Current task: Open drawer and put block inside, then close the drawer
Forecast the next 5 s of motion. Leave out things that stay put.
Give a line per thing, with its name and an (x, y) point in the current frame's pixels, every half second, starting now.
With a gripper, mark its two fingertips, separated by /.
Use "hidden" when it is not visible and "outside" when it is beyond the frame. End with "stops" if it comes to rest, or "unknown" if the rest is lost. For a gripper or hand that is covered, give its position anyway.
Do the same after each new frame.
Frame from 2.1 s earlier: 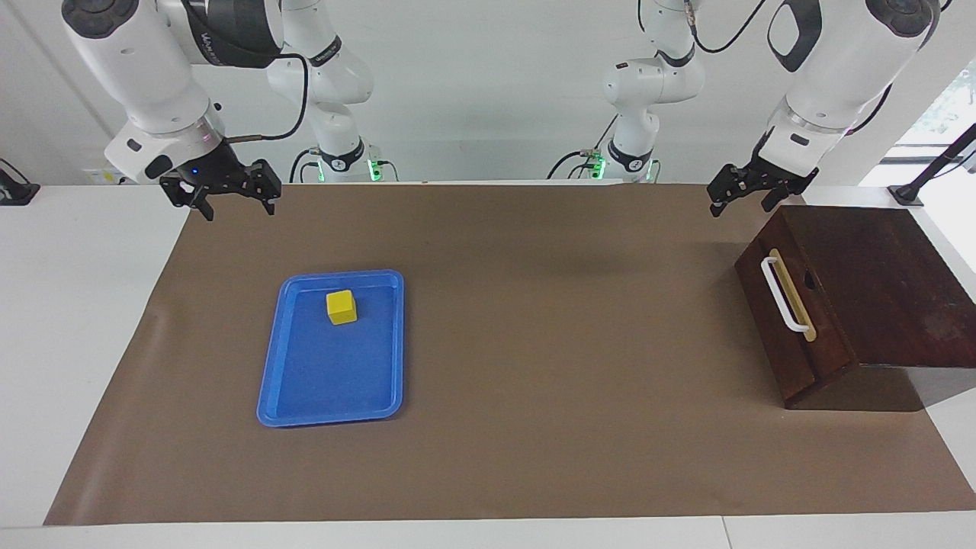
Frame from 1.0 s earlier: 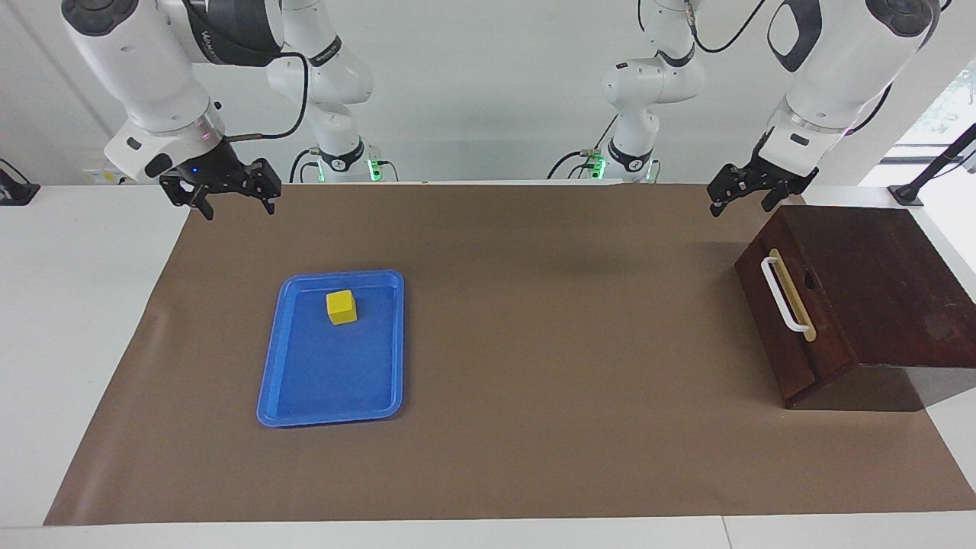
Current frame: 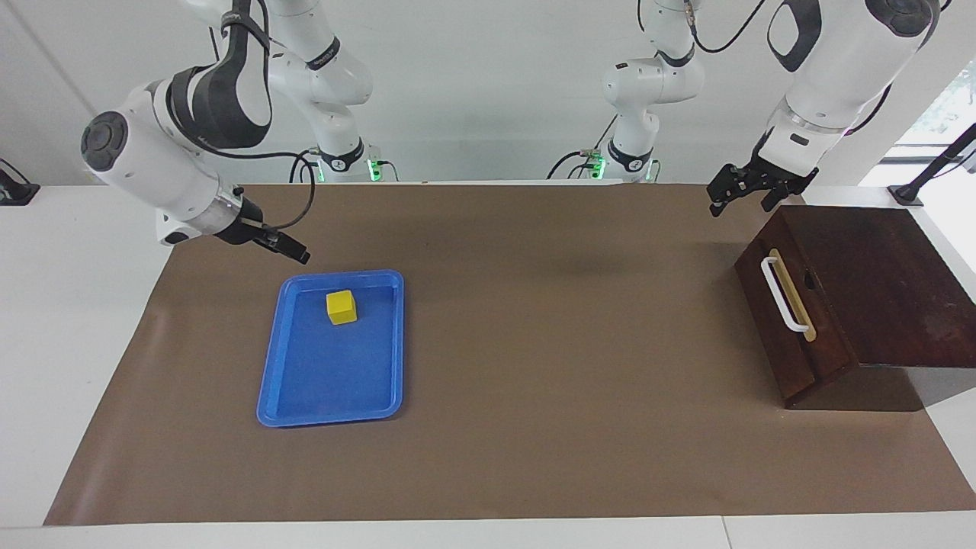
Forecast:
yellow block: (342, 307) (342, 307) (342, 307) (342, 307) (342, 307) (342, 305) (341, 302) (376, 293) (469, 269) (531, 258) (536, 263)
robot's left gripper: (717, 213)/(765, 207) (717, 213)/(765, 207) (717, 213)/(765, 207) (717, 212)/(765, 207) (717, 212)/(765, 207) (717, 212)/(765, 207) (717, 212)/(765, 207) (717, 212)/(765, 207) (729, 245)/(780, 236) (736, 307)/(789, 301) (749, 316)/(802, 313)
robot's right gripper: (270, 244)/(305, 259) (307, 262)/(321, 290) (312, 283)/(320, 314) (329, 287)/(337, 320) (332, 285)/(340, 318) (337, 292)/(342, 313) (335, 295)/(340, 314) (357, 288)/(363, 309) (463, 256)/(471, 278) (532, 245)/(538, 268) (534, 250)/(537, 274)

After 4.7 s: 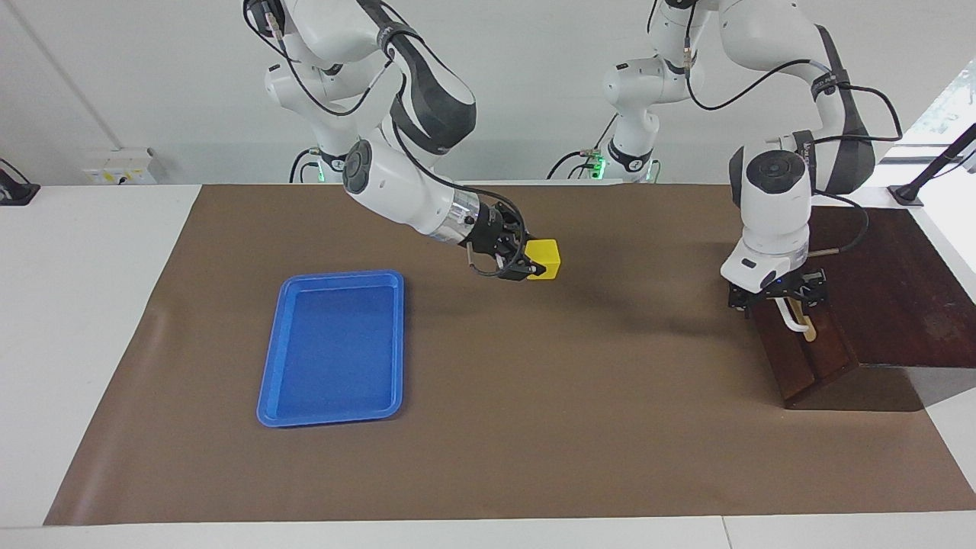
yellow block: (541, 259) (533, 267) (527, 271) (524, 273) (523, 273) (526, 270) (530, 266) (528, 270) (535, 271) (693, 264) (780, 284)
wooden drawer with white handle: (840, 297) (835, 297) (781, 300) (761, 300) stops
robot's left gripper: (750, 315)/(803, 311) (738, 316)/(788, 314) (648, 321)/(694, 315) (648, 311)/(693, 302) (625, 291)/(653, 261) (567, 292)/(566, 253) (545, 296)/(537, 257) (538, 289)/(534, 266) (544, 290)/(540, 266) (701, 284)/(693, 259) (792, 301)/(779, 278)
robot's right gripper: (537, 246)/(541, 270) (529, 253)/(532, 278) (525, 256)/(528, 281) (520, 259)/(522, 284) (520, 259)/(522, 284) (523, 257)/(525, 281) (529, 252)/(532, 277) (526, 257)/(529, 281) (526, 253)/(529, 283) (512, 250)/(514, 293) (417, 251)/(436, 281)

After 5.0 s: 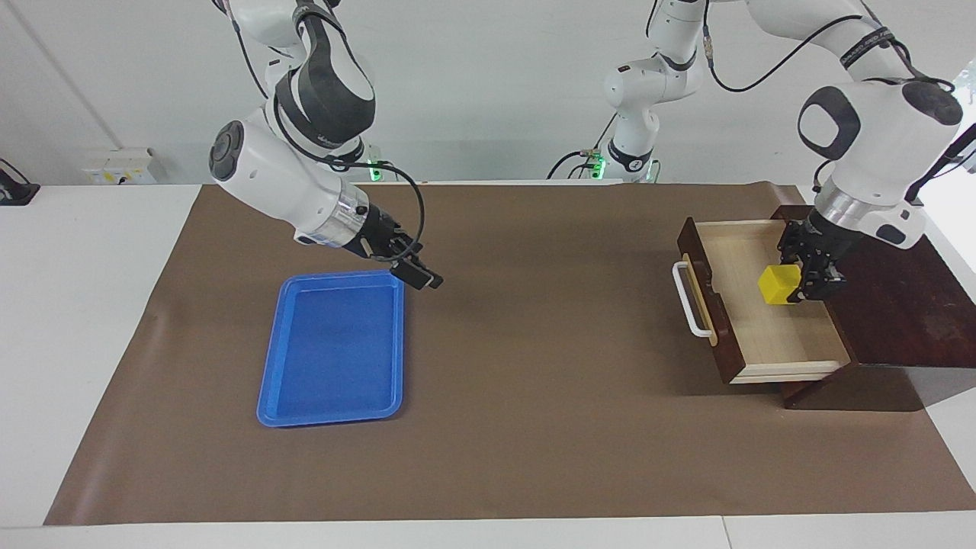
yellow block: (781, 284) (757, 294) (752, 296) (755, 296) (757, 295) (760, 295) (763, 294) (765, 294) (765, 295) (784, 295) hidden
wooden drawer with white handle: (761, 300) (761, 300) (761, 300) (764, 300) (767, 300) (770, 299) (774, 299) (775, 299) (775, 299) (796, 298) (836, 295)
robot's left gripper: (793, 301)/(780, 278) (780, 302)/(760, 268) (695, 316)/(683, 276) (711, 320)/(701, 280) (711, 320)/(701, 280) (711, 320)/(701, 280) (723, 322)/(714, 283) (738, 313)/(733, 274) (729, 315)/(719, 276) (734, 319)/(724, 281) (817, 309)/(809, 272)
robot's right gripper: (419, 251)/(438, 282) (309, 251)/(356, 254) (233, 225)/(287, 218) (223, 199)/(276, 196) (216, 200)/(269, 198) stops

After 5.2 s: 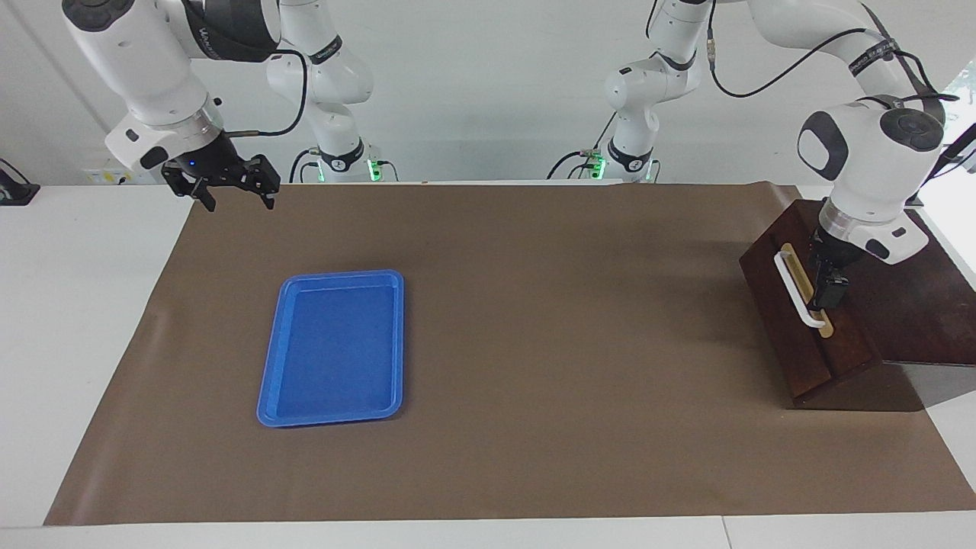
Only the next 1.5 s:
robot's left gripper: (815, 308)/(811, 271) (787, 286)/(799, 250) (743, 241)/(787, 227) (726, 220)/(775, 213)

